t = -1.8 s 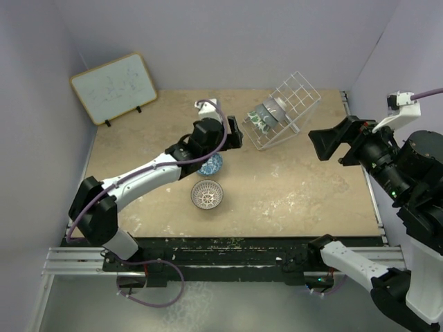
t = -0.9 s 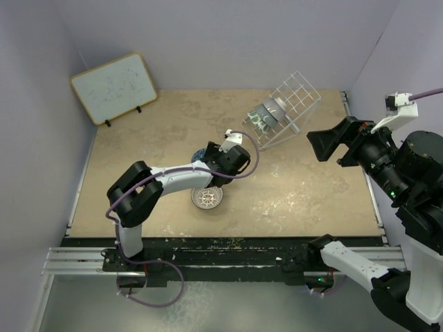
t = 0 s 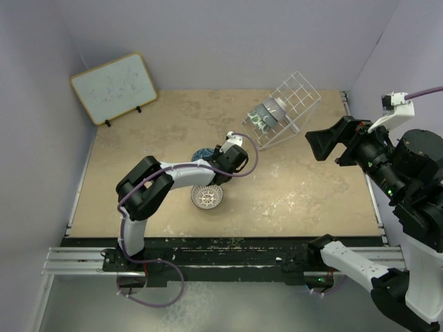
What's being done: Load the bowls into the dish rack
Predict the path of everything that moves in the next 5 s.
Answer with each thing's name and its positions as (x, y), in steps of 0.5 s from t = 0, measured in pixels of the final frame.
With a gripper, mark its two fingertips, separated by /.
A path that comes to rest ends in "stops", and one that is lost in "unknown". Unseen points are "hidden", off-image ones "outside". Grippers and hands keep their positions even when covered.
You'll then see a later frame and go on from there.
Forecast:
blue patterned bowl: (207, 162) (207, 162) (224, 135) (245, 110) (271, 91) (287, 91) (288, 92) (284, 95) (283, 98) (282, 100) (280, 103)
robot's left gripper: (213, 162)/(219, 164) (219, 163)/(219, 163) (233, 130)/(233, 130) (251, 100)/(251, 100) (271, 78)/(271, 78) (286, 80)/(286, 79) (283, 79)/(283, 79) (280, 83)/(280, 83) (280, 87)/(280, 87) (279, 90)/(279, 90) (277, 93)/(277, 92)
robot's right gripper: (308, 130)/(336, 131) (310, 132)/(338, 133) (312, 133)/(340, 134) (314, 121)/(343, 122) (314, 120)/(343, 121) (314, 122)/(344, 123) (316, 127)/(346, 126) (316, 128)/(346, 128) (315, 128)/(346, 128) (312, 129)/(343, 129) (312, 130)/(342, 129)

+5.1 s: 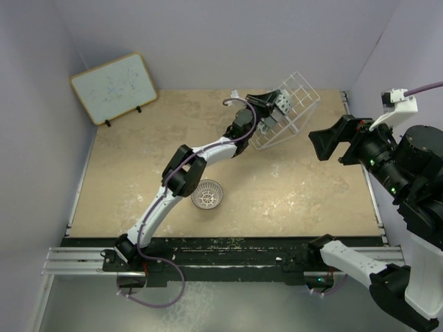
white bowl with brown lattice pattern: (207, 194) (207, 194) (207, 194) (207, 194) (207, 194) (207, 194) hidden (207, 194) (205, 194) (211, 189) (236, 163)
robot's left gripper: (276, 93)/(276, 91) (275, 94)/(276, 90) (267, 97)/(271, 85) (252, 105)/(262, 90) (234, 120)/(252, 112) (219, 173)/(240, 173) (217, 187)/(233, 189) (216, 195)/(227, 198) (215, 197)/(220, 198) (222, 195)/(223, 195) (244, 153)/(244, 153)
robot's right gripper: (311, 130)/(342, 129) (311, 130)/(342, 129) (311, 130)/(341, 129) (312, 132)/(342, 131) (314, 132)/(344, 130) (307, 132)/(336, 131) (307, 134)/(335, 133) stops

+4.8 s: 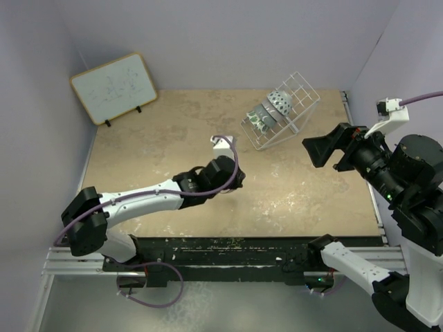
white bowl with brown lattice pattern: (224, 178) (259, 134) (277, 108) (289, 87) (290, 86) (288, 88) (289, 89) (290, 90) (290, 92) stops
robot's left gripper: (241, 173)/(242, 173) (262, 129)/(262, 129) (287, 87)/(288, 87) (290, 75)/(290, 75) (286, 76)/(286, 76) (284, 78)/(284, 78) (285, 79)/(285, 79) (287, 78)/(287, 78) (288, 84)/(288, 83) (288, 88)/(288, 84) (286, 92)/(289, 84)
robot's right gripper: (305, 137)/(332, 136) (303, 133)/(331, 132) (304, 124)/(333, 123) (303, 123)/(333, 121) (302, 123)/(332, 121) (302, 126)/(331, 124) (302, 127)/(331, 125) stops

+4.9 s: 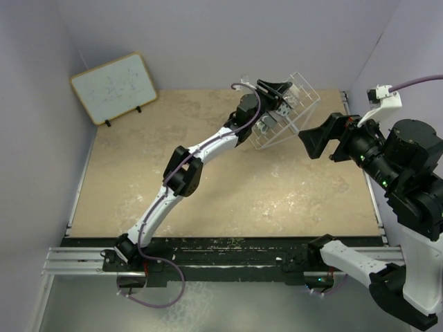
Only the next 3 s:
robot's left gripper: (286, 91)/(289, 84) (284, 94)/(288, 82) (273, 95)/(280, 79) (261, 101)/(273, 86) (212, 110)/(234, 104) (149, 144)/(175, 134) (138, 152)/(165, 142)
robot's right gripper: (301, 129)/(330, 127) (301, 129)/(330, 127) (301, 129)/(330, 127) (301, 129)/(329, 128) (299, 135)/(327, 134) (290, 136)/(317, 137) (286, 138)/(312, 140)

